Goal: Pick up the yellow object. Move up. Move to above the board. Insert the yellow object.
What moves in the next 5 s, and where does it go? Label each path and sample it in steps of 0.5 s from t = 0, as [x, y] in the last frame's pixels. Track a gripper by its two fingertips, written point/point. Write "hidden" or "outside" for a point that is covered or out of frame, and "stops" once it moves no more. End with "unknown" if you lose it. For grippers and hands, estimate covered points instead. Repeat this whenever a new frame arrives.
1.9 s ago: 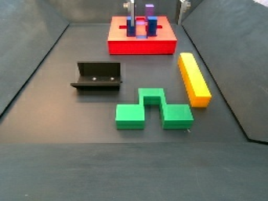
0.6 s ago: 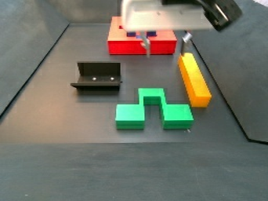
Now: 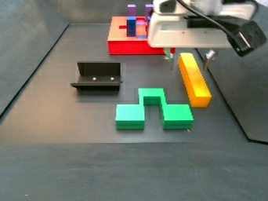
yellow rectangular bar: [194, 78] [194, 78] [194, 78] [194, 79] [196, 79] [197, 79] [197, 78] [198, 77] [204, 59] hidden hidden
gripper: [170, 68]/[201, 69] [177, 73]/[207, 75] [176, 79]/[205, 80] [177, 81]/[205, 81] [187, 80]/[199, 81] [186, 81]/[199, 81] [186, 80]/[199, 80] [187, 79]/[200, 80] [191, 61]/[206, 62] outside outside

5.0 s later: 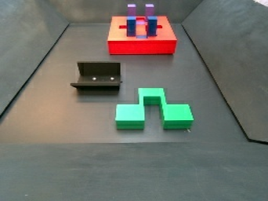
yellow rectangular bar: hidden hidden hidden hidden hidden [131, 1] [133, 5] [136, 6] [138, 3] [139, 4] [141, 5]
gripper: outside outside outside outside outside outside [129, 8]/[139, 8] [129, 2]/[140, 2] [131, 2]/[141, 2] [132, 4]/[142, 4] [136, 6]/[146, 6]

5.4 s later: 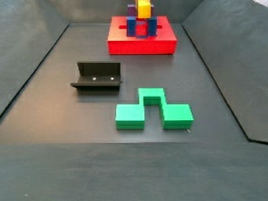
yellow rectangular bar: [143, 5] [142, 5] [140, 5] [138, 7] [138, 7] stops
gripper: [136, 7]/[147, 6] [134, 6]/[145, 6] [133, 6]/[144, 6] [130, 10]/[140, 10] [132, 6]/[142, 6] [133, 9]/[143, 9] [134, 10]/[144, 10] [135, 10]/[145, 10] [135, 9]/[145, 9] stops

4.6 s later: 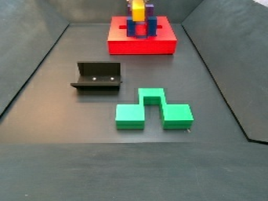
yellow rectangular bar: [138, 8] [140, 8] [142, 8] [143, 8] [142, 8] [141, 8] [140, 7] [140, 8] [140, 12] [140, 18] [140, 22]
gripper: [132, 9]/[142, 9] [134, 9]/[144, 9] [137, 10]/[147, 9] [136, 9]/[147, 9] [135, 10]/[146, 10] [135, 11]/[145, 11] [133, 10]/[143, 10] [134, 11]/[144, 10] [134, 14]/[143, 13] [134, 20]/[143, 20] [134, 23]/[144, 23]

